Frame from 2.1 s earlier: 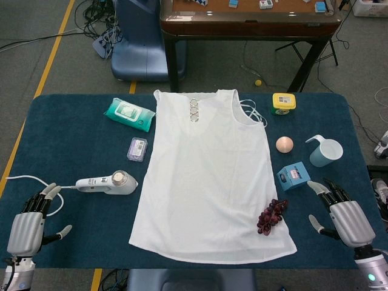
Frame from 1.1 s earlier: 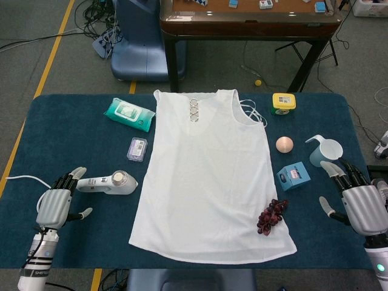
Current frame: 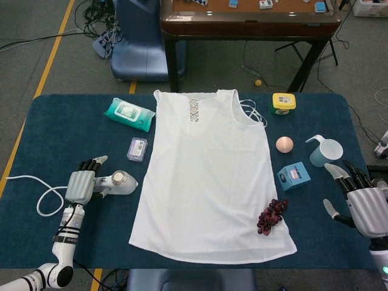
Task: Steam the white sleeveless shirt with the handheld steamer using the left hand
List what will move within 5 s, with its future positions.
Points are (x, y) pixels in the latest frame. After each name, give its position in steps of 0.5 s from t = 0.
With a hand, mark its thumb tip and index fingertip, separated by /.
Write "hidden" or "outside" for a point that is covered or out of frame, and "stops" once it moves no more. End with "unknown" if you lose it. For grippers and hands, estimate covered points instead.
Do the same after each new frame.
white handheld steamer: (109, 184) (110, 179) (109, 179) (113, 175) (113, 174) (114, 175) (112, 175) (112, 175) (127, 177) (151, 177) (165, 177)
left robot hand: (109, 189)/(107, 157) (105, 182)/(105, 153) (102, 181)/(103, 151) (106, 176)/(109, 155) (107, 173)/(110, 160) (107, 175)/(110, 164) (104, 177)/(106, 166) (102, 178)/(104, 166) (118, 180)/(120, 167) (142, 179)/(144, 166) (157, 179)/(160, 166)
right robot hand: (324, 200)/(325, 164) (323, 200)/(323, 164) (322, 201)/(322, 165) (324, 202)/(325, 166) (324, 202)/(324, 166) (323, 202)/(323, 166) (317, 204)/(316, 169) (302, 209)/(295, 175) (275, 207)/(256, 186) (250, 211)/(230, 195) (233, 215)/(214, 200)

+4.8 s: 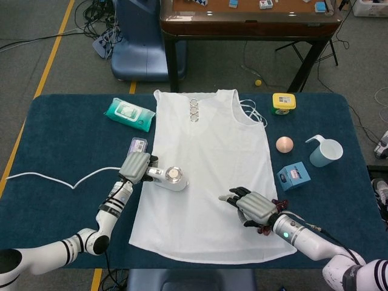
white handheld steamer: (162, 177) (169, 178) (173, 178) (173, 172) (159, 162) (161, 171) (167, 180) (166, 177) (161, 172) (168, 185) (170, 195)
left robot hand: (153, 179)/(156, 165) (163, 179)/(166, 167) (168, 179)/(171, 166) (167, 174)/(170, 161) (154, 165)/(156, 152) (156, 174)/(158, 160) (162, 182)/(165, 169) (161, 179)/(164, 166) (155, 174)/(158, 161) (163, 185)/(167, 173) (165, 195)/(170, 182)
right robot hand: (238, 211)/(219, 198) (224, 221)/(207, 202) (224, 224)/(208, 206) (224, 226)/(207, 208) (223, 225)/(207, 207) (220, 221)/(204, 207) (220, 222)/(204, 208) (221, 221)/(205, 210) (221, 222)/(205, 210) (222, 223)/(205, 212) (223, 225)/(206, 214)

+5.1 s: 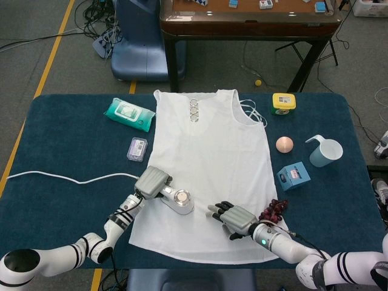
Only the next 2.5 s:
white handheld steamer: (170, 196) (158, 186) (140, 177) (113, 174) (99, 176) (101, 179)
left robot hand: (165, 196)/(170, 184) (151, 187)/(156, 174) (133, 179)/(137, 166) (103, 176)/(105, 162) (90, 179)/(92, 163) (93, 182)/(100, 158)
right robot hand: (223, 226)/(206, 214) (223, 225)/(206, 214) (226, 221)/(209, 206) (245, 214)/(228, 183) (266, 213)/(252, 175) (269, 214)/(256, 175)

